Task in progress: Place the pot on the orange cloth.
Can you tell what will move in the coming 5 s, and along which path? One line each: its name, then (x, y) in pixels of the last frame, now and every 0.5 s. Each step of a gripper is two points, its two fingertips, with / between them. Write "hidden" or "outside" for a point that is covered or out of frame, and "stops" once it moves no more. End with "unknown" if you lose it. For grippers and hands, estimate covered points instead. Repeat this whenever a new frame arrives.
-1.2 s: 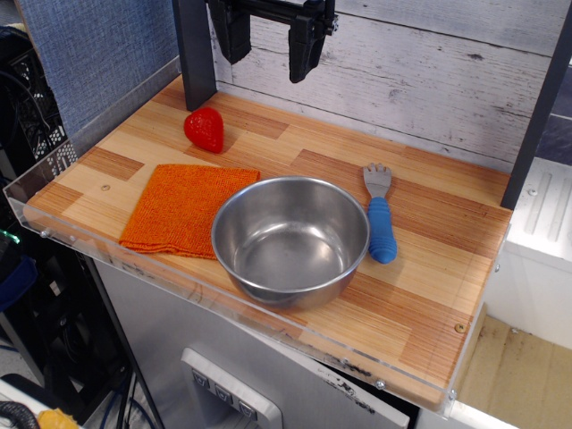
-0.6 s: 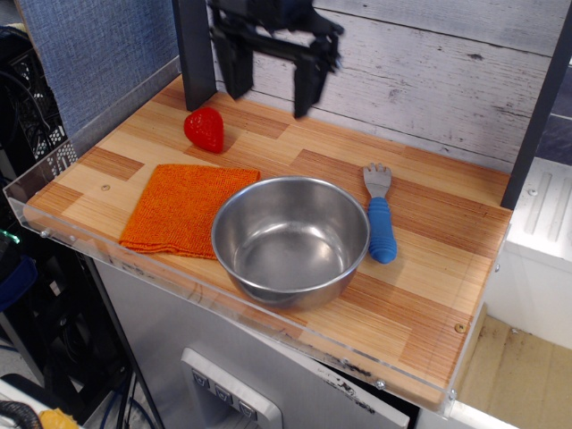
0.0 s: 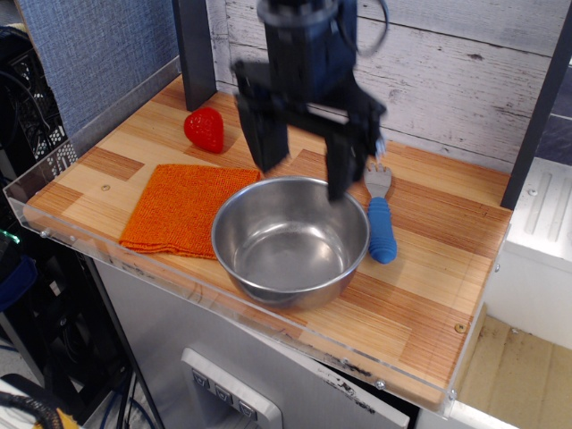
steel pot: (290, 241) (290, 241) (290, 241) (295, 244) (304, 249) (304, 244) (288, 204) (219, 155) (168, 148) (172, 173) (173, 187)
black gripper: (269, 170)/(337, 198) (328, 245)/(397, 290) (330, 271)/(396, 323) (338, 289)/(383, 328) (349, 301)/(364, 315) (348, 288)/(362, 301) (336, 244)/(351, 256) (269, 183)/(284, 193) (215, 165)/(230, 174) (218, 192)/(232, 199) (217, 208)/(235, 216)

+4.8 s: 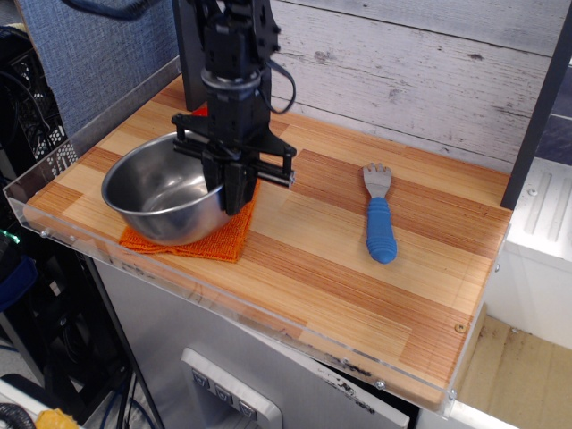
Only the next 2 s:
black gripper: (219, 207)/(233, 214) (213, 208)/(238, 219) (210, 195)/(246, 211) (211, 163)/(260, 186) (211, 131)/(274, 160)

